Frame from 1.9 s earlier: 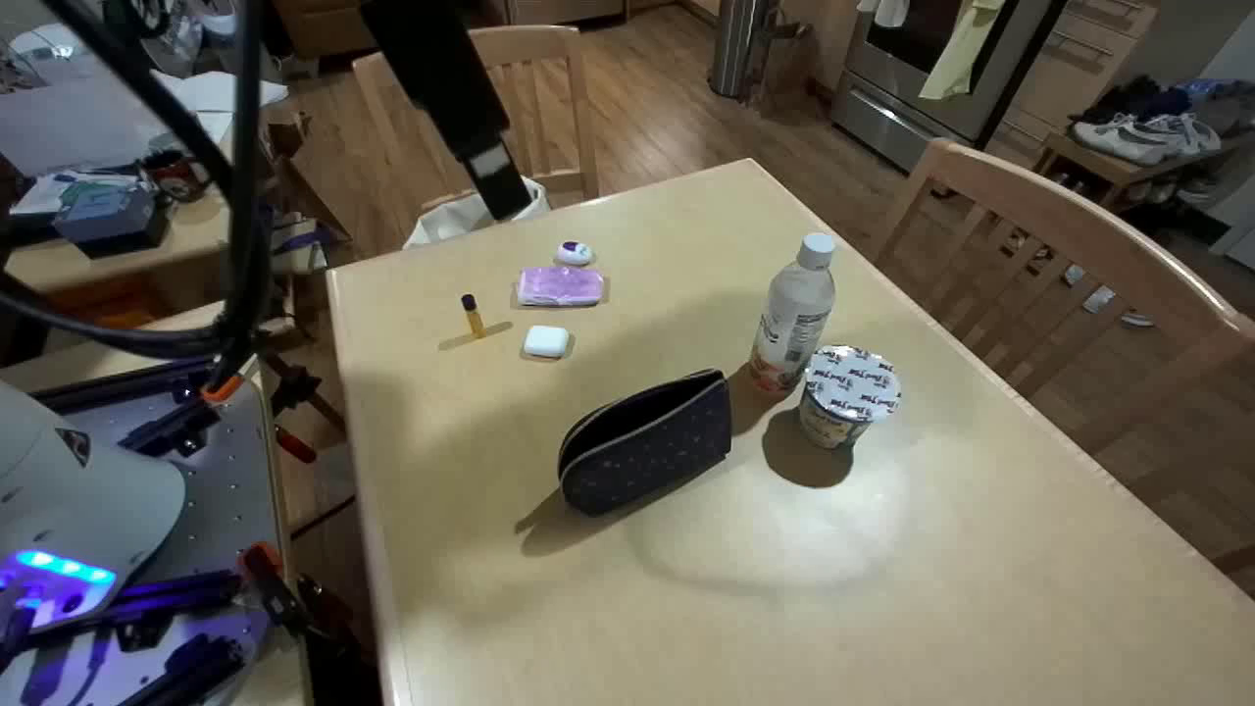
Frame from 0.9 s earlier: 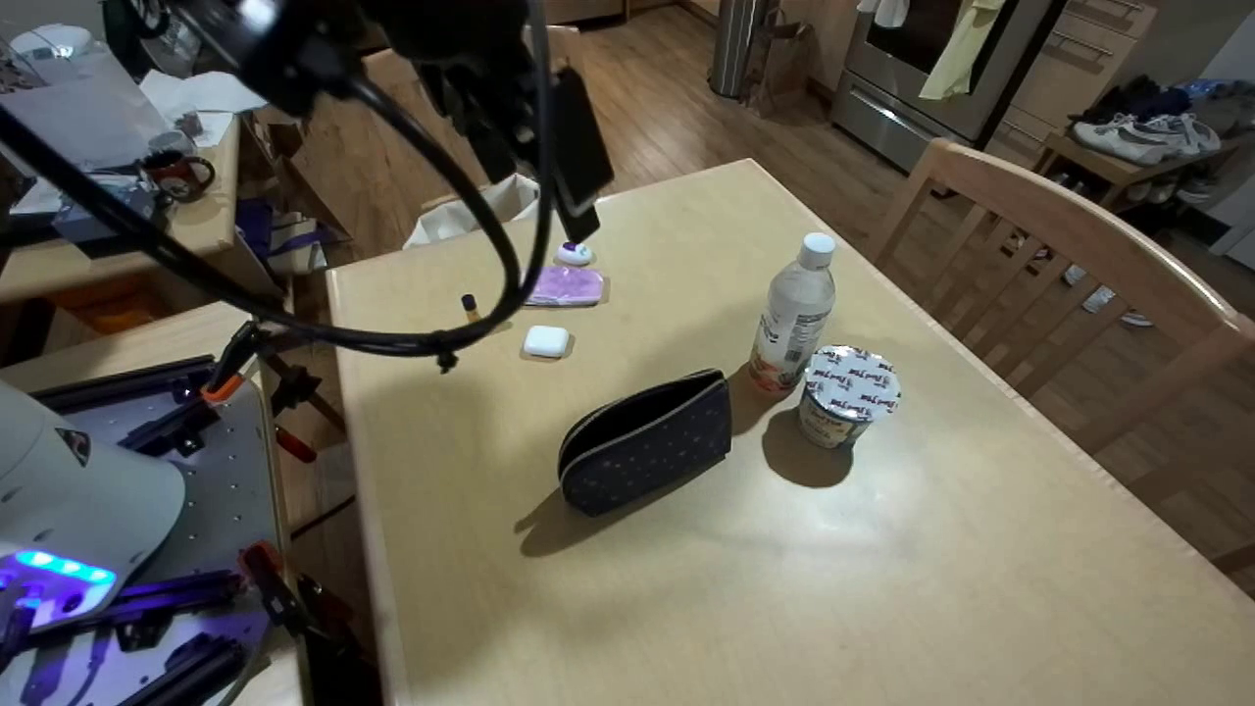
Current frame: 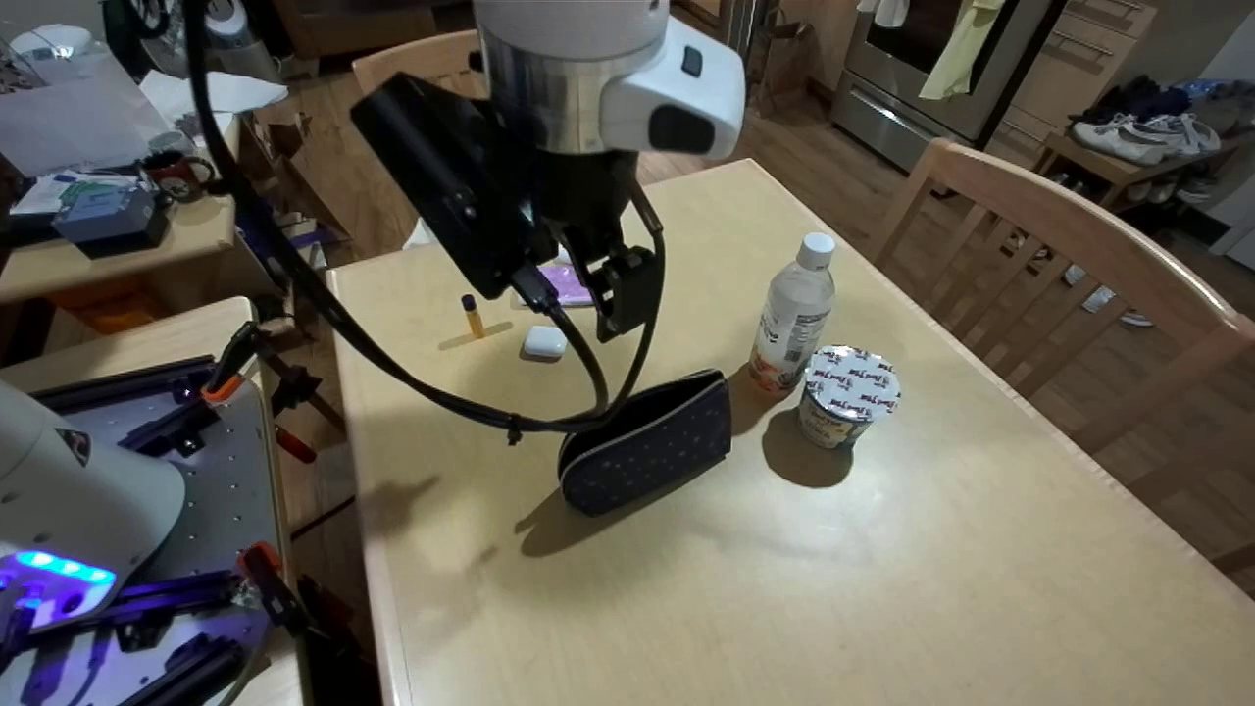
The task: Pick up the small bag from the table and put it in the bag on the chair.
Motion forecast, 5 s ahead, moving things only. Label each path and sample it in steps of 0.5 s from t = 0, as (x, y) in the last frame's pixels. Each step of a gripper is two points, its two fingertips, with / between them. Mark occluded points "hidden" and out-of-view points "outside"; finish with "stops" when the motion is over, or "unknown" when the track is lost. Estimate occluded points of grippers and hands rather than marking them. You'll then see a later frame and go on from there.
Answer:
gripper: (606, 335)/(549, 264) (596, 365)/(546, 291) (605, 399)/(557, 321) (604, 392)/(555, 317) (588, 410)/(542, 339) (591, 418)/(543, 348) (593, 399)/(543, 332) (602, 414)/(552, 343) (614, 417)/(562, 344) (618, 434)/(568, 360) (618, 409)/(589, 368)

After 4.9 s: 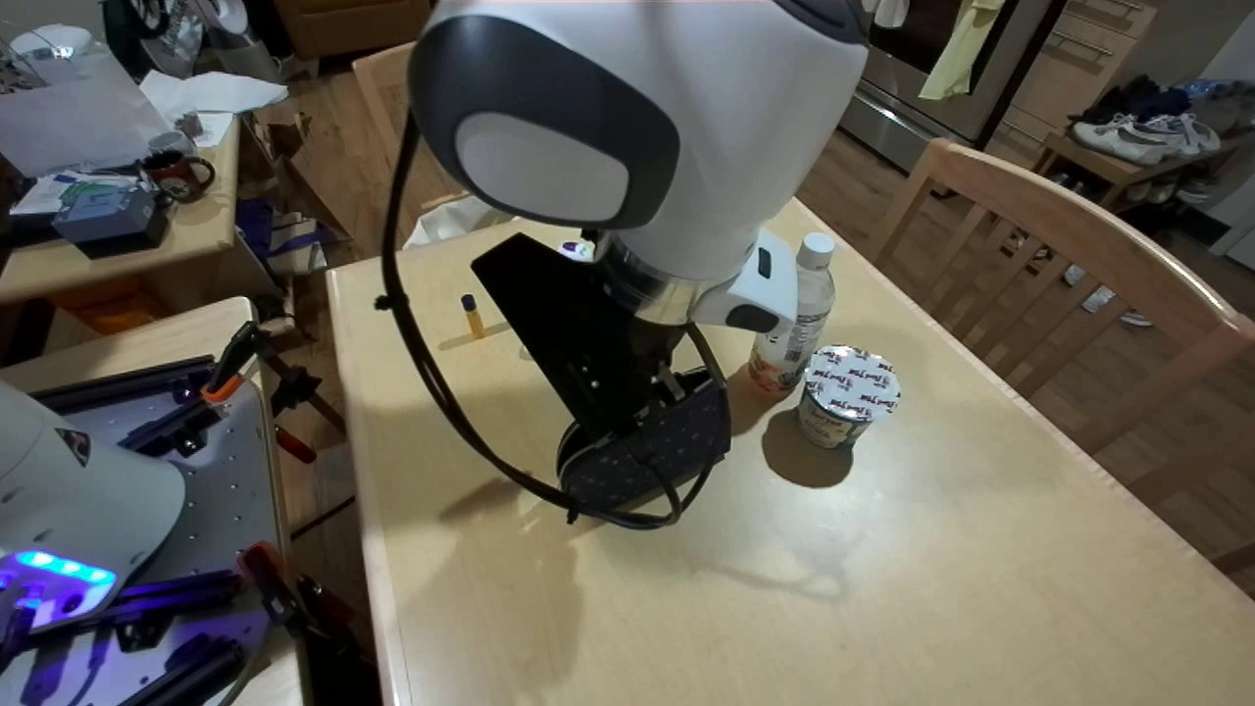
small navy dotted zipper pouch: (643, 441) (643, 433) (645, 442) (648, 448) (645, 445) (641, 431) (641, 431) (646, 441) (649, 445) (647, 431) (645, 380)
gripper: (618, 412)/(586, 367) (610, 393)/(604, 384) (614, 408)/(595, 379) (624, 442)/(582, 377) (618, 434)/(589, 390) (615, 388)/(610, 381) (614, 388)/(611, 383) (615, 434)/(589, 394) (618, 431)/(598, 400) (611, 415)/(608, 410) (614, 355)/(610, 351)

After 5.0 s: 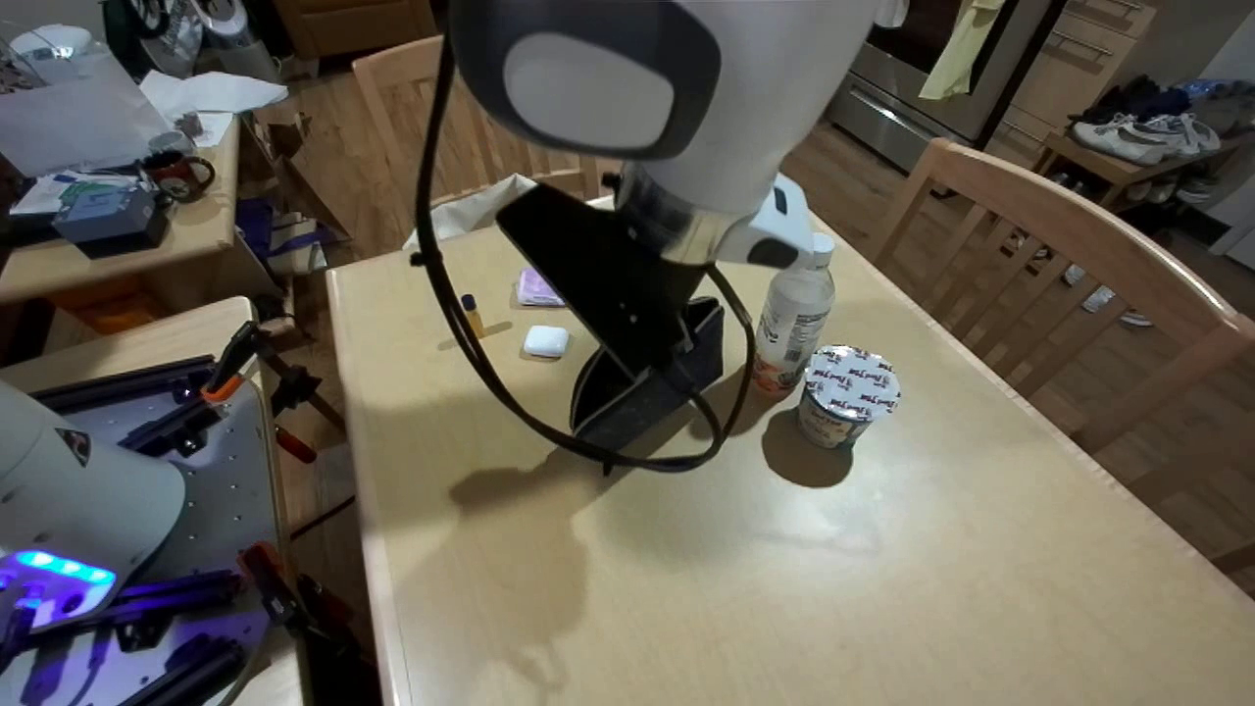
small navy dotted zipper pouch: (645, 380) (615, 290) (594, 227) (589, 208) (601, 199) (618, 194) (627, 190) (626, 190) (626, 181) (627, 170) (622, 157)
gripper: (614, 355)/(610, 351) (584, 256)/(579, 253) (557, 190)/(553, 188) (567, 175)/(563, 174) (581, 176)/(576, 175) (605, 171)/(600, 170) (619, 162)/(615, 162) (617, 168)/(613, 168) (613, 181)/(610, 181) (626, 149)/(623, 150) (623, 139)/(621, 139)

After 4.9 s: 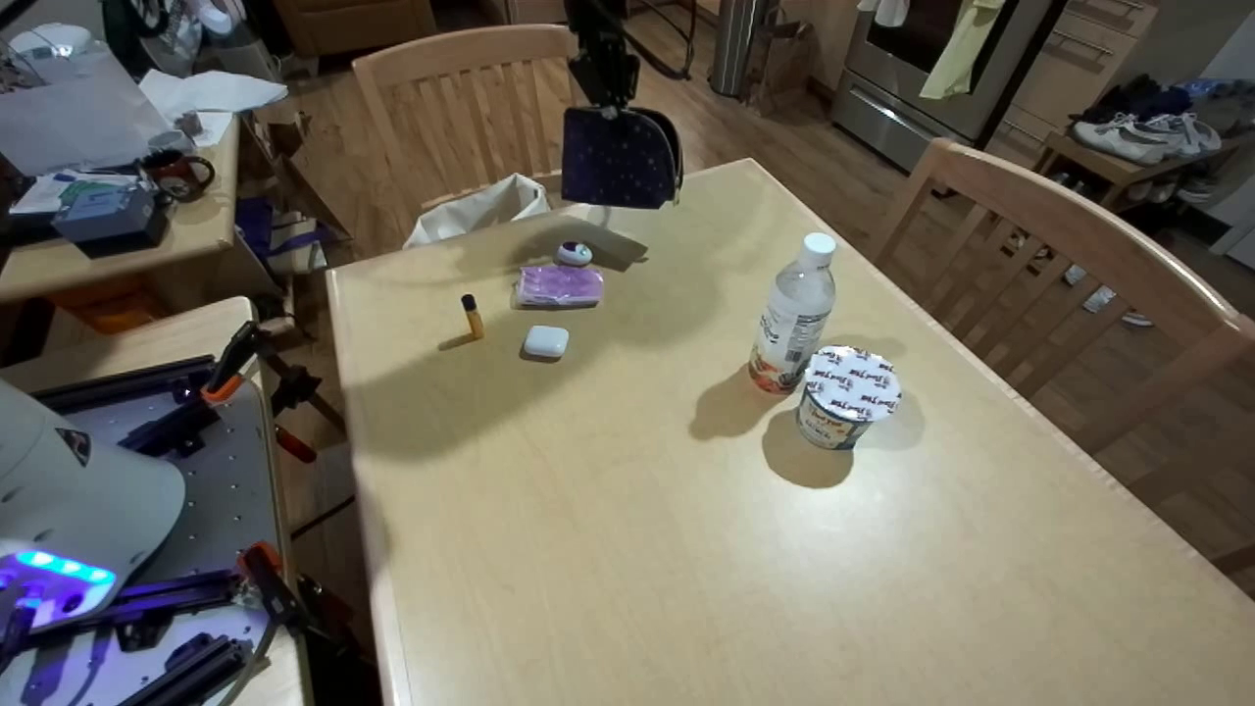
small navy dotted zipper pouch: (622, 157) (622, 161) (606, 159) (564, 146) (552, 156) (534, 162) (514, 165) (504, 180) (501, 179) (492, 175) (486, 176)
gripper: (623, 137)/(621, 138) (631, 145)/(630, 146) (623, 141)/(623, 142) (587, 127)/(588, 128) (574, 137)/(575, 138) (557, 143)/(559, 144) (534, 138)/(536, 139) (524, 167)/(525, 168) (519, 164)/(520, 165) (502, 160)/(503, 161) (493, 162)/(494, 163)

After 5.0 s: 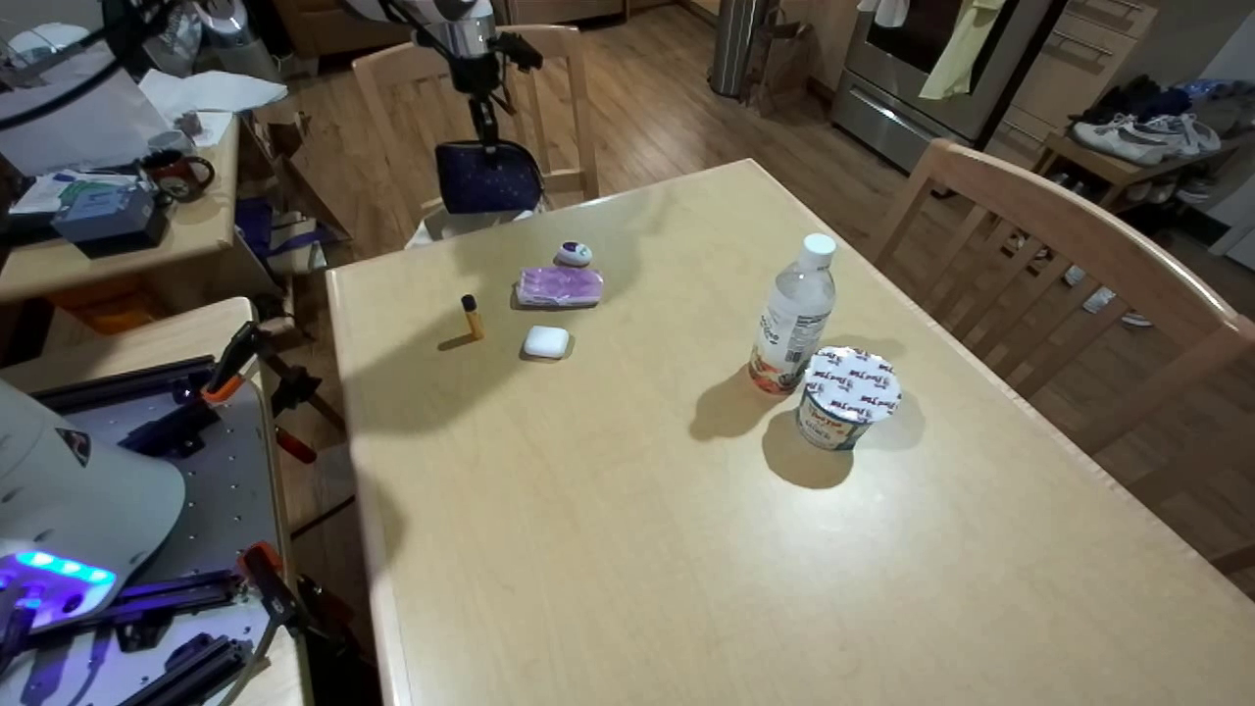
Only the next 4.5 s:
small navy dotted zipper pouch: (486, 176) (480, 174) (467, 169) (473, 193) (478, 211) (481, 216) (482, 218) (479, 216) hidden hidden
gripper: (493, 162)/(494, 163) (484, 162)/(484, 163) (477, 153)/(477, 155) (486, 182)/(486, 183) (497, 203)/(498, 205) (502, 209)/(504, 213) (500, 202)/(508, 214) (501, 179)/(515, 198) (504, 162)/(521, 180) (506, 154)/(524, 172)

